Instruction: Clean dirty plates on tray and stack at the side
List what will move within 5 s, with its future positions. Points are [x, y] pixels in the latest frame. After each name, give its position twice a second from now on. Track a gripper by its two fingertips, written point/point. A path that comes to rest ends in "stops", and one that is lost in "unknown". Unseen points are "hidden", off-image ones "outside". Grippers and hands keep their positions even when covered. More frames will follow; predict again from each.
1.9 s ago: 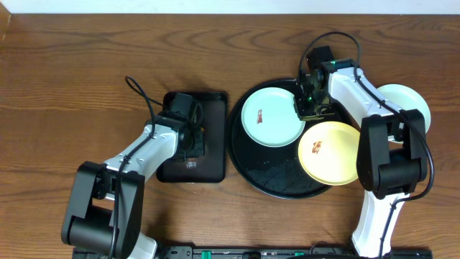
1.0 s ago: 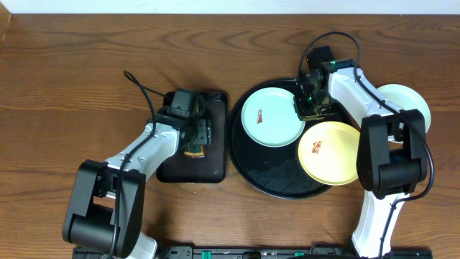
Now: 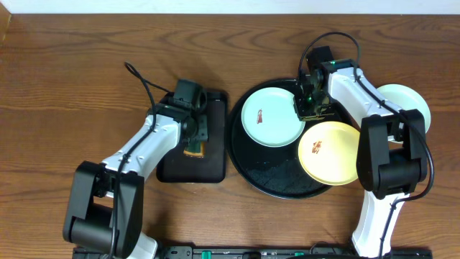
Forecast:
green and orange sponge: [195, 145] [195, 145] [195, 145] [195, 145] [195, 145] [195, 145] [195, 145] [189, 139] [185, 130] stops
robot's left gripper: [186, 135]/[202, 134] [186, 135]/[203, 135] [187, 136]/[203, 135] [187, 136]/[202, 135] [187, 140]/[201, 140] [194, 142]/[195, 142] [191, 140]/[197, 140] [185, 135]/[186, 135] [179, 115]/[180, 115] [183, 126]/[185, 126] [183, 125]/[185, 125]

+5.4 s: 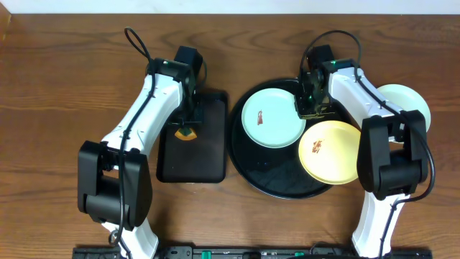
green and orange sponge: [186, 129] [187, 125] [192, 110] [191, 114] [195, 112] [212, 106] [254, 118] [254, 118] [255, 119] [264, 122] [259, 108]
robot's left gripper: [183, 125]/[185, 125] [184, 119]/[186, 119] [190, 103]/[191, 103] [187, 107]/[188, 107] [188, 107]/[190, 107] [218, 92]/[219, 92] [250, 114]/[251, 115] [251, 112]/[252, 112] [252, 113]/[253, 113] [255, 116]/[256, 116] [275, 122]/[277, 122]

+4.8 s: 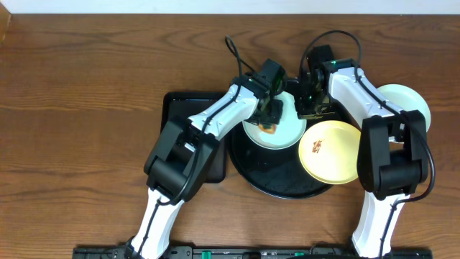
green and orange sponge: [269, 124] [244, 83] [189, 117] [189, 135] stops
mint green plate: [275, 119] [275, 119] [275, 119] [275, 119] [275, 119] [274, 119] [280, 114] [292, 104] [299, 93] [288, 94] [276, 100]
robot's left gripper: [270, 119]/[271, 119] [242, 85]/[243, 85] [187, 111]/[189, 111] [179, 131]/[198, 127] [176, 131]/[201, 127] stops
robot's right gripper: [305, 116]/[305, 116] [305, 116]/[305, 116] [305, 116]/[305, 116] [302, 116]/[308, 115] [302, 114]/[307, 114] [302, 116]/[306, 115] [306, 109]/[306, 109] [324, 93]/[324, 93] [332, 83]/[332, 83] [310, 89]/[310, 89] [294, 97]/[294, 97]

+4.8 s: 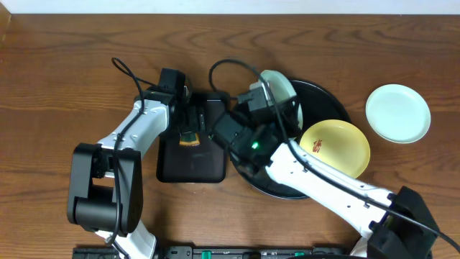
mint green plate: [280, 101] [276, 101] [316, 97] [385, 95] [408, 108] [400, 113] stops
yellow plate: [334, 151] [334, 151] [334, 151] [334, 151] [334, 151] [334, 151] [334, 151] [334, 151] [335, 151] [331, 145] [313, 135]
robot's right gripper: [297, 98]/[297, 98] [291, 97]/[291, 97] [345, 88]/[345, 88] [441, 116]/[441, 116] [437, 124]/[444, 133] [403, 128]/[413, 137] [386, 155]/[397, 161] [375, 162]/[381, 167] [367, 164]/[370, 167] [367, 166]/[367, 166] [343, 136]/[343, 136]

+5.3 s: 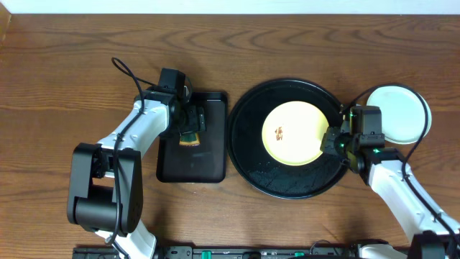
green and orange sponge: [189, 135] [189, 135] [189, 135] [190, 135] [192, 134] [192, 133] [189, 133] [185, 132] [181, 130] stops
robot's left gripper: [175, 131]/[201, 127] [175, 131]/[201, 127] [175, 132]/[202, 127] [182, 136]/[205, 133] [180, 131]/[206, 129] [183, 125]/[200, 123] [188, 128]/[189, 128] [179, 125]/[180, 125] stops
robot's right gripper: [329, 135]/[329, 135] [325, 126]/[325, 126] [321, 125]/[326, 126] [320, 126]/[327, 127] [319, 126]/[327, 127] [318, 126]/[328, 127] [318, 126]/[328, 128] [318, 126]/[332, 127] [318, 125]/[332, 126] [319, 121]/[330, 121] [320, 124]/[325, 124]

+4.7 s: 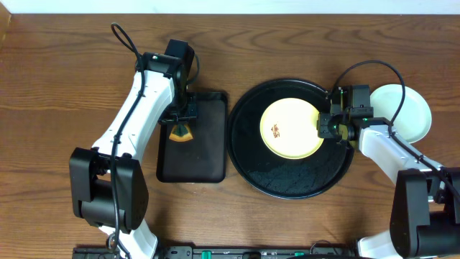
green and orange sponge: [181, 130] [181, 130] [181, 129] [182, 129] [186, 127] [186, 124] [182, 125] [179, 124] [189, 112] [233, 114] [266, 127]
robot's left gripper: [178, 122]/[179, 122] [178, 122]/[179, 122] [177, 121]/[180, 121] [178, 120]/[181, 120] [184, 118]/[186, 117] [182, 115]/[184, 115] [177, 117]/[179, 117] [176, 111]/[178, 111] [177, 97]/[178, 97] [241, 100]/[243, 101] [276, 116]/[277, 116]
robot's right gripper: [320, 123]/[329, 123] [322, 124]/[322, 124] [321, 133]/[328, 135] [319, 126]/[330, 127] [323, 128]/[323, 128] stops

